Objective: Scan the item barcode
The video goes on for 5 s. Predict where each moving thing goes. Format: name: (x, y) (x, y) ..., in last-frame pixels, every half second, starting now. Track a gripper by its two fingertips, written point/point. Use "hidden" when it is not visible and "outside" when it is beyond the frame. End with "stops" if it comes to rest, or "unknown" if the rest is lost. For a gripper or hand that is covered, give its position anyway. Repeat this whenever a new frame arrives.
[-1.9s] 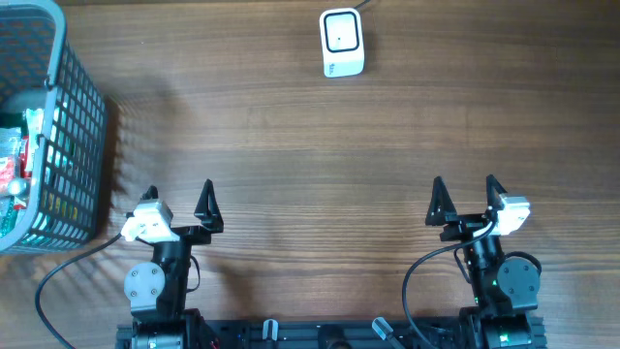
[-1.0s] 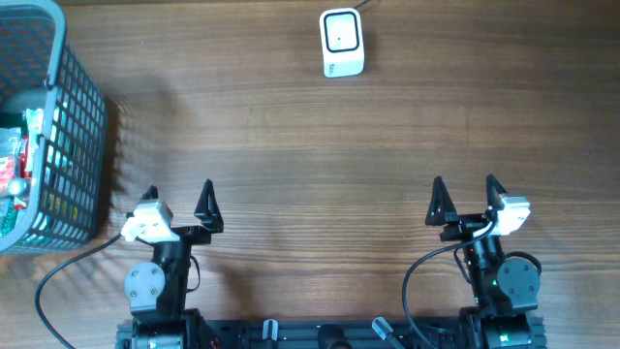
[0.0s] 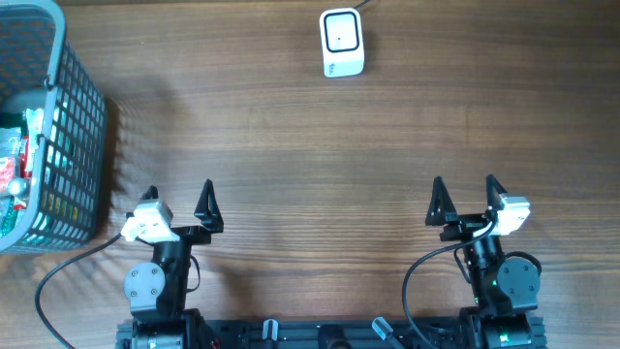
robot's left gripper: (155, 187)/(202, 181) (155, 187)/(202, 181) (155, 187)/(202, 181) (155, 187)/(202, 181) (155, 187)/(202, 181) (155, 187)/(202, 181) (151, 185)/(200, 178) (79, 184)/(141, 165) (15, 104)/(86, 67) outside outside/(29, 160)

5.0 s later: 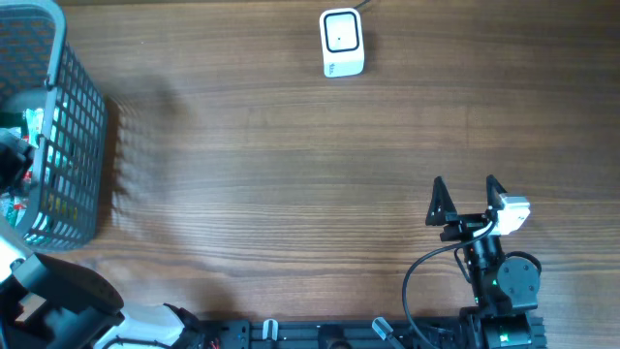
yellow liquid bottle with silver cap: (46, 199) (46, 199) (52, 198) (120, 158) (188, 118) (315, 138) (365, 151) stops
robot's left gripper: outside/(32, 162) (26, 210)/(53, 181) (38, 198)/(48, 187) outside (149, 100)/(165, 91) (346, 127)/(360, 128) (361, 140)/(374, 141) (330, 82)/(382, 85) outside/(2, 29) outside/(43, 119) (9, 137)/(58, 119)

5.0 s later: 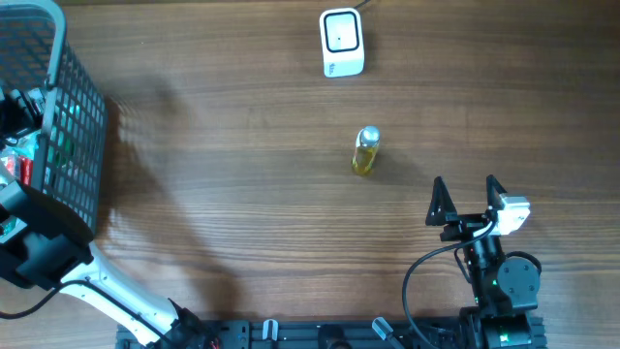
mint green wipes pack: (37, 129) (37, 129) (37, 129) (37, 129) (37, 129) (27, 96) (14, 56) (233, 102) (292, 151) (292, 149) (297, 154)
small jar with green lid: (61, 148) (61, 148) (61, 148) (61, 148) (61, 148) (50, 118) hidden hidden (300, 181) stops
robot's left gripper: (10, 139)/(59, 120) (14, 127)/(63, 115) (25, 148)/(73, 133) (24, 156)/(71, 138) (55, 162)/(78, 153) (27, 135)/(50, 125) outside/(24, 59) (242, 144)/(266, 135) (290, 182)/(312, 176) (275, 175)/(322, 162) (3, 46)/(75, 13)

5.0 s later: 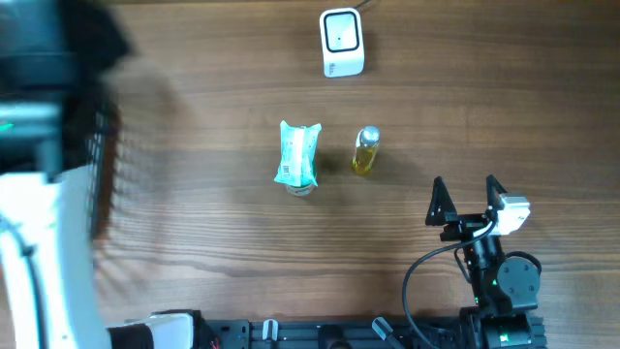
large green and white flat package: hidden (16, 174) (16, 174) (20, 173) (23, 171) (26, 170) (28, 170) (31, 169) (33, 165) (1, 151) (45, 101)
robot's left gripper: (3, 46)/(75, 13) outside outside/(42, 154) outside/(31, 165) (7, 183)/(49, 166) (2, 169)/(47, 153) (9, 176)/(53, 161) (33, 173)/(43, 169) (33, 165)/(35, 164) outside outside

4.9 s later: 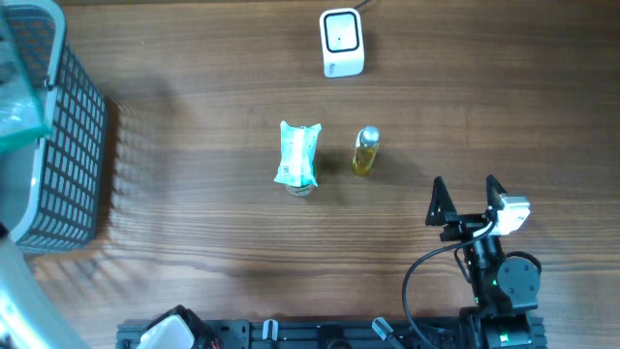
large green and white flat package: (6, 85) (201, 165) (223, 175) (235, 180) stops
red stick sachet: hidden (200, 142) (225, 157) (240, 166) stops
small red tissue pack: hidden (188, 150) (209, 166) (228, 178) (237, 180) (232, 164) (233, 147) (240, 140) (245, 147) (252, 154) (233, 149)
robot's left gripper: outside (187, 137)/(191, 135) (202, 171)/(240, 153) (201, 180)/(247, 171) (227, 167)/(254, 164) (213, 150)/(253, 135) (237, 131)/(245, 115) (239, 131)/(245, 116) (241, 140)/(246, 121) (257, 147)/(264, 129) (190, 143)/(221, 119)
robot's right gripper: (438, 179)/(487, 177) (438, 179)/(487, 177) (438, 179)/(487, 177) (438, 179)/(487, 177) (438, 179)/(487, 177) (438, 179)/(487, 177) (418, 187)/(459, 171) (332, 143)/(335, 137) (261, 170)/(268, 164) (257, 167)/(261, 164) (249, 198)/(255, 196)

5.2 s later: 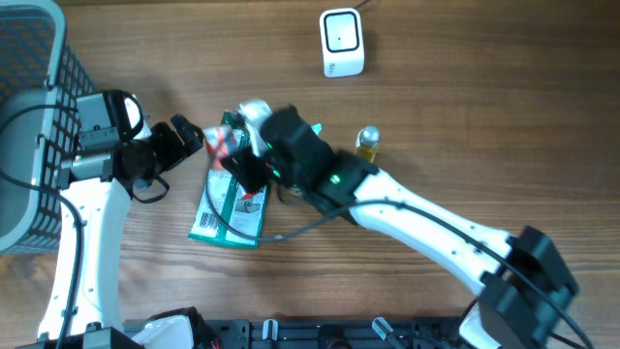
yellow liquid bottle with silver cap: (365, 151) (365, 151) (365, 151) (365, 151) (366, 151) (368, 150) (369, 149) (368, 146) (350, 136) (336, 135) (334, 130)
small red tissue pack: (220, 145) (227, 163) (227, 169) stops
robot's left gripper: (160, 162)/(198, 135) (140, 168)/(182, 141) stops
robot's right gripper: (223, 160)/(230, 156) (220, 184)/(251, 163) (339, 111)/(388, 106) (363, 134)/(404, 138) (354, 134)/(394, 139) (356, 146)/(385, 150) (360, 146)/(380, 149) (378, 137)/(396, 139) (378, 124)/(383, 125) (367, 128)/(365, 126) (366, 128)/(365, 125)

